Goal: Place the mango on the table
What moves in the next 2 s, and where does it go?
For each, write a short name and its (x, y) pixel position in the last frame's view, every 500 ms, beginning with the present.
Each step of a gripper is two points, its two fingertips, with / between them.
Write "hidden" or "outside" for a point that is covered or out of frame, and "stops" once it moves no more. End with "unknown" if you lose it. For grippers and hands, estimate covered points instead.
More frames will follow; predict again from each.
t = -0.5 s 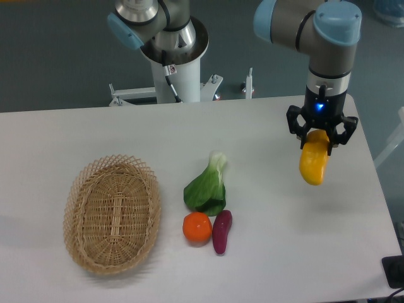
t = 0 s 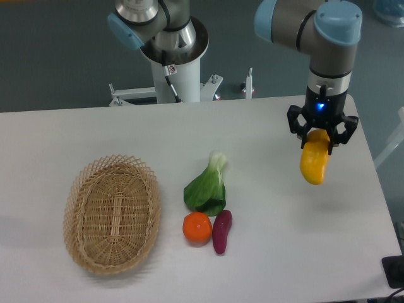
yellow mango: (315, 157) (313, 174) (299, 205) (286, 218) (284, 221)
gripper: (325, 152)/(305, 148) (323, 161)/(303, 157) (308, 203)/(290, 199) (296, 212)/(277, 208) (304, 212)/(270, 204)

